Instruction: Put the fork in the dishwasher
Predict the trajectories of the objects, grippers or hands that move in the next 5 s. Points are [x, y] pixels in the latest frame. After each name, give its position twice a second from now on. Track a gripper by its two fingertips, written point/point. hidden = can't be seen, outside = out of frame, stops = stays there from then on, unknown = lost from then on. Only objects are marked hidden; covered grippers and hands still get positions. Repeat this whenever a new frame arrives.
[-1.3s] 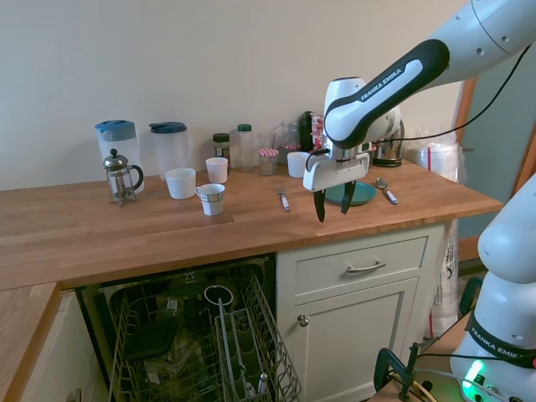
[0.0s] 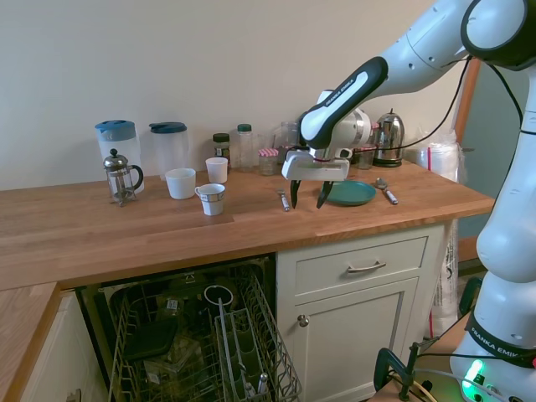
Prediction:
fork with white handle: [284, 200] [284, 200] [284, 200] [284, 200] [284, 200] [284, 200] [287, 200] [297, 195] [304, 196] [297, 224] [277, 277]
robot gripper: [294, 209]/[318, 209] [280, 202]/[305, 202] [277, 201]/[302, 201] [274, 202]/[300, 202] [278, 205]/[296, 205] [282, 207]/[290, 207] [289, 206]/[294, 205] [304, 199]/[310, 197] [315, 197]/[321, 195] [308, 225]/[316, 222] [288, 276]/[297, 272]

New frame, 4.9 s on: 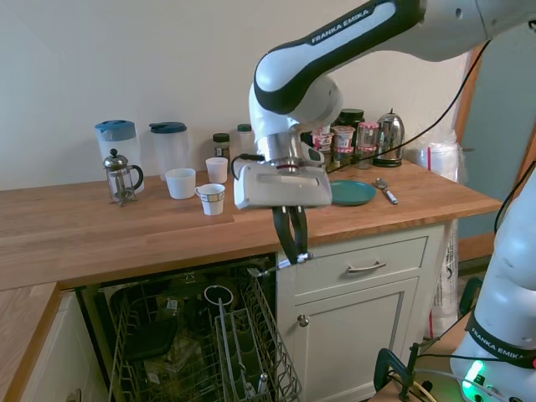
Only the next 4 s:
fork with white handle: [281, 265] [266, 310] [269, 325] [264, 331] [266, 336] [264, 338] [260, 339] [252, 355] [250, 365]
robot gripper: [294, 264]/[302, 260] [274, 307]/[283, 302] [273, 318]/[282, 316] [266, 324]/[275, 323] [267, 330]/[276, 328] [263, 334]/[272, 332] [258, 335]/[267, 333] [250, 332]/[267, 330] [234, 329]/[265, 328]

